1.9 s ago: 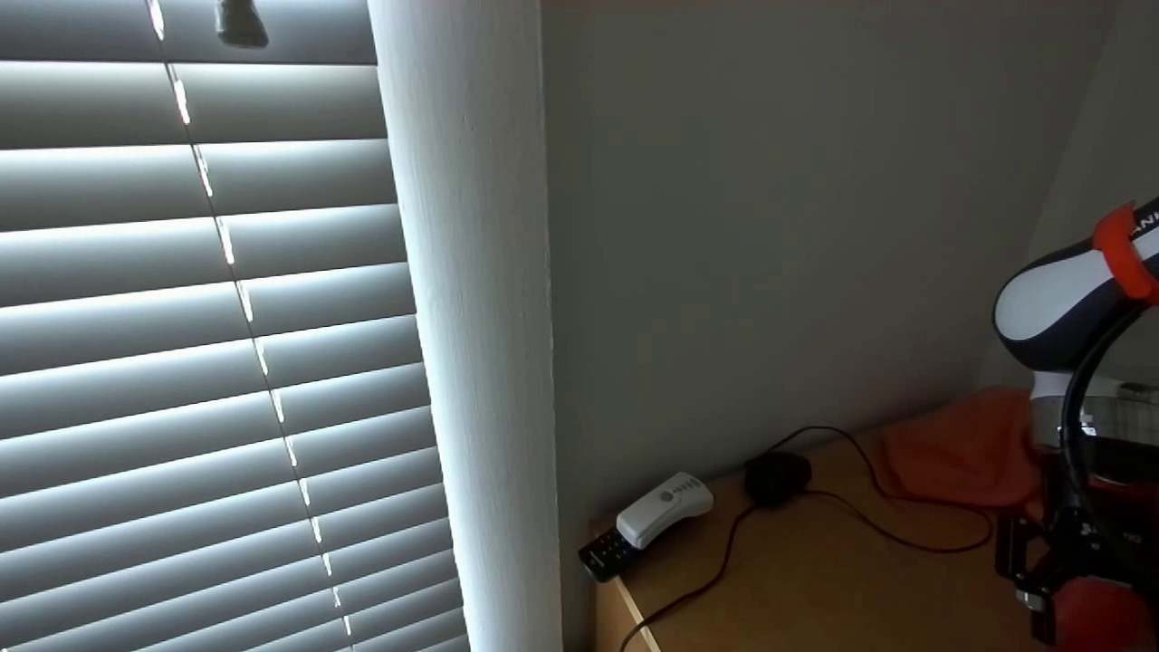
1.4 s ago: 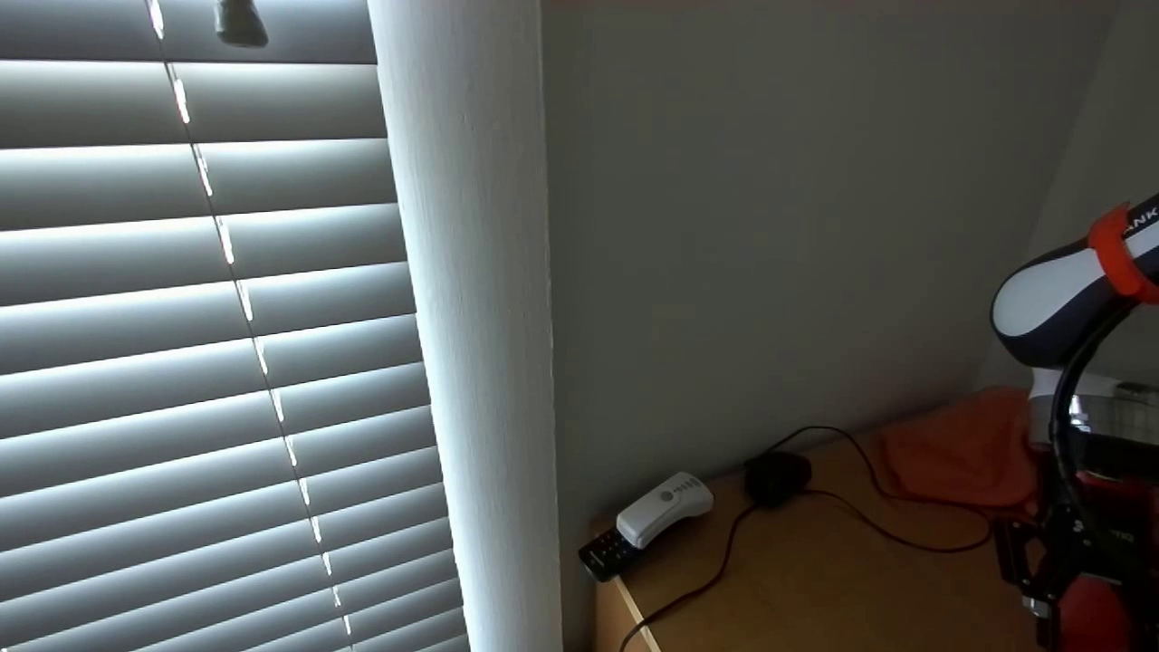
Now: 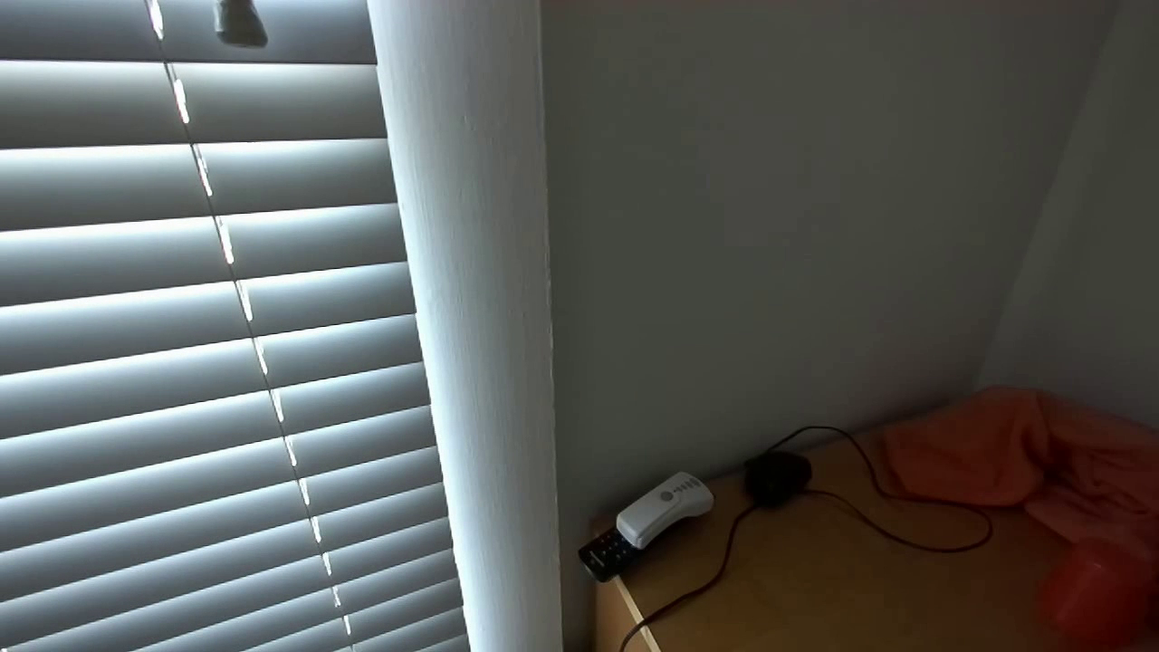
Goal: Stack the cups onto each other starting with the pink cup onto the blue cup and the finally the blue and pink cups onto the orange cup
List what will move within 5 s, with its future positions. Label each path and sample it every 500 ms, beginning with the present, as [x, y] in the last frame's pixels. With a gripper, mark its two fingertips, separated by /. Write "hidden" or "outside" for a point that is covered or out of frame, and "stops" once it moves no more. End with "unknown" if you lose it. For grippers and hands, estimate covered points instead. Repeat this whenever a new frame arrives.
black robot gripper: outside outside outside outside outside outside [1148, 614]/[1157, 650] [1123, 605]/[1157, 642] [1097, 596]/[1157, 632] [1097, 610]/[1157, 647] [1117, 627]/[1157, 650]

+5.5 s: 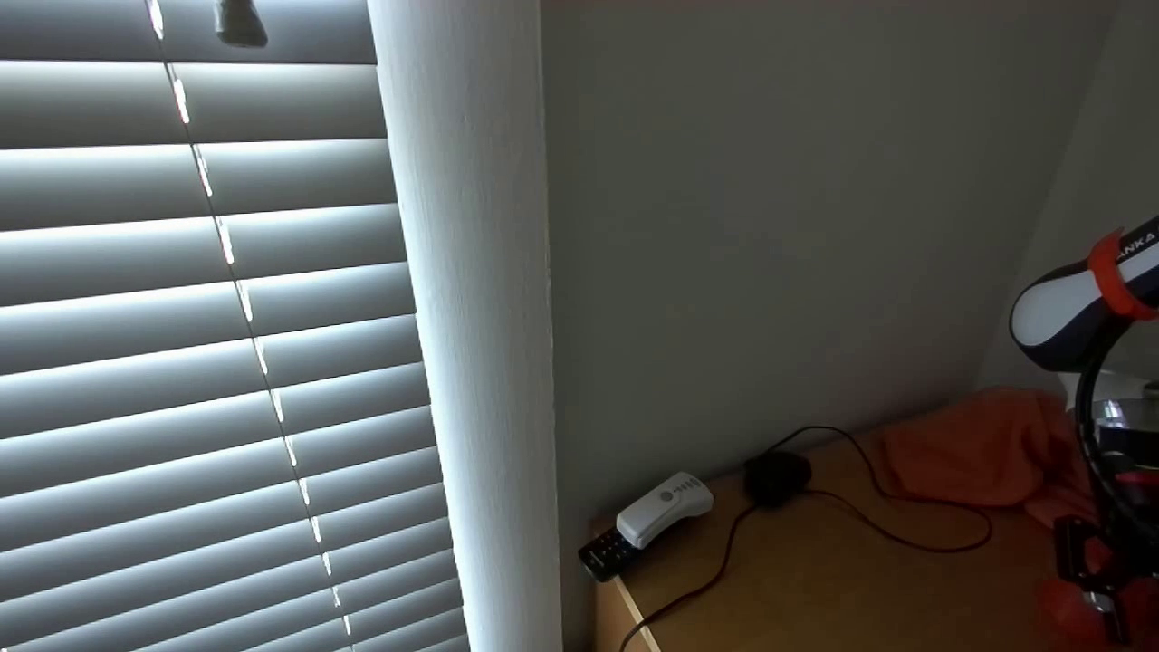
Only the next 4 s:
pink cup: hidden hidden [1149, 615] [1152, 531] [1136, 526] [1119, 519] [1118, 527] [1103, 569] [1103, 569]
blue cup: hidden hidden [1136, 624] [1146, 544] [1127, 539] [1108, 534] [1108, 541] [1094, 583] [1094, 583]
black robot gripper: [1117, 643]/[1157, 650] [1136, 641]/[1157, 647] [1147, 571]/[1157, 596] [1156, 479]/[1157, 505] [1143, 477]/[1157, 502] [1116, 473]/[1157, 499] [1108, 475]/[1157, 503] [1095, 476]/[1157, 513] [1108, 476]/[1157, 513]

